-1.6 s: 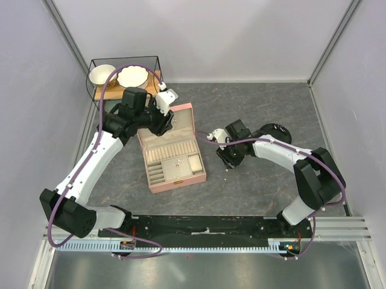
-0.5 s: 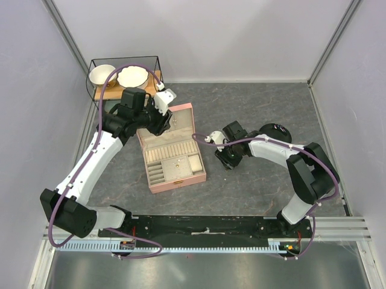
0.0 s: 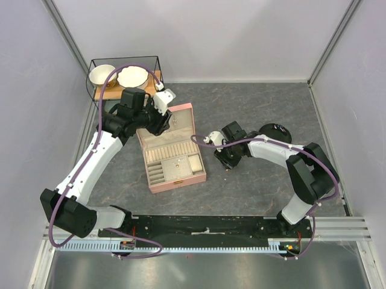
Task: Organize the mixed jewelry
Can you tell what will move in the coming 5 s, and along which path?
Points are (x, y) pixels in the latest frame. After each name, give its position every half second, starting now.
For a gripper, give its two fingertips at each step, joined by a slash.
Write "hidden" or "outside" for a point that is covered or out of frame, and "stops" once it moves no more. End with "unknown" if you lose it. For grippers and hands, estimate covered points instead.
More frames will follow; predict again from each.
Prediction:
small gold earring: (227, 170) (227, 170) (227, 170) (227, 170) (227, 170) (226, 170) (218, 160) (213, 131) (209, 116) (208, 113) (208, 113)
robot's left gripper: (163, 120)/(169, 126) (163, 120)/(169, 126) (162, 120)/(168, 126) (162, 121)/(168, 127) (162, 121)/(168, 127) (165, 127)/(171, 133) (171, 133)/(176, 139) (184, 125)/(188, 131) (205, 120)/(208, 127) (202, 116)/(205, 122) (204, 113)/(207, 118)
robot's right gripper: (225, 168)/(227, 164) (226, 168)/(228, 165) (226, 169)/(228, 166) (226, 169)/(227, 167) (226, 169)/(227, 169) (226, 170)/(226, 170) (222, 164)/(222, 164) (216, 122)/(216, 122) (208, 115)/(208, 115) stops

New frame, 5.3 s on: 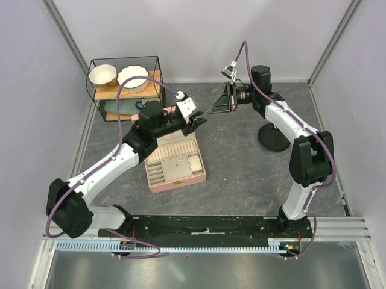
robot's left gripper: (204, 113)/(207, 119) (197, 108)/(201, 115) (202, 116)/(206, 124) (203, 109)/(207, 117) (203, 106)/(207, 115) (204, 107)/(207, 115) (204, 107)/(208, 116) (205, 109)/(208, 115) (206, 110)/(208, 115) stops

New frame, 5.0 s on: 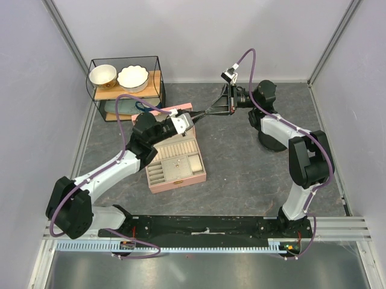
robot's left gripper: (205, 112)/(206, 113) (202, 116)/(202, 117) (194, 116)/(194, 117) (173, 149)/(173, 149) (167, 159)/(167, 160) (167, 165)/(167, 165) stops
robot's right gripper: (205, 112)/(205, 113) (214, 104)/(214, 105) (222, 91)/(222, 92) (222, 102)/(225, 101) (222, 109)/(226, 107) (224, 110)/(228, 108) stops

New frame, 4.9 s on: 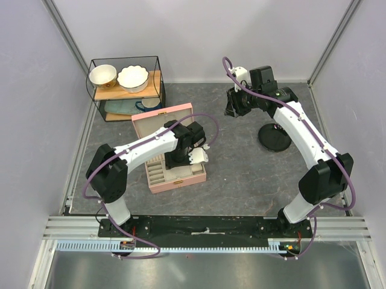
robot's left gripper: (168, 167)/(168, 168) (167, 168)/(167, 169) (167, 168)/(167, 169) (168, 168)/(168, 169) (169, 167)/(169, 168) (169, 168)/(169, 169) (169, 166)/(169, 170) (169, 161)/(169, 171) (172, 160)/(172, 171) (172, 144)/(175, 154) (151, 114)/(163, 127)
robot's right gripper: (225, 113)/(229, 111) (225, 113)/(229, 111) (225, 113)/(229, 111) (225, 114)/(229, 112) (225, 114)/(229, 111) (226, 113)/(230, 111) (226, 113)/(230, 111) (226, 113)/(230, 111) (226, 113)/(230, 111) (227, 113)/(232, 110) (231, 111)/(240, 106)

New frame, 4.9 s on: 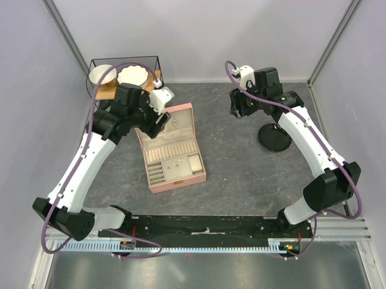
pink jewelry box: (170, 148) (170, 148) (170, 148) (171, 151) (173, 162) stops
robot's left gripper: (152, 116)/(164, 128) (139, 107)/(155, 121) (144, 109)/(157, 124) (147, 120)/(158, 135) (151, 145)/(159, 160) (153, 152)/(161, 168) (156, 168)/(161, 187) (159, 165)/(165, 184) (168, 152)/(176, 170) (174, 154)/(181, 173) (175, 153)/(182, 172)
robot's right gripper: (231, 112)/(240, 106) (228, 108)/(239, 101) (228, 111)/(238, 104) (227, 114)/(238, 106) (227, 114)/(238, 107) (228, 117)/(239, 109) (228, 118)/(239, 110) stops

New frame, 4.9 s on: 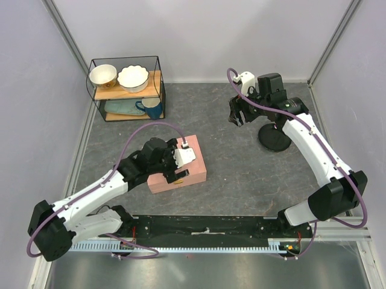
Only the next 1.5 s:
robot's left gripper: (175, 153)/(183, 173) (161, 140)/(173, 158) (108, 93)/(131, 99) (106, 81)/(128, 83)
robot's right gripper: (229, 119)/(241, 111) (236, 109)/(252, 99) (256, 82)/(278, 75) (264, 69)/(287, 64)

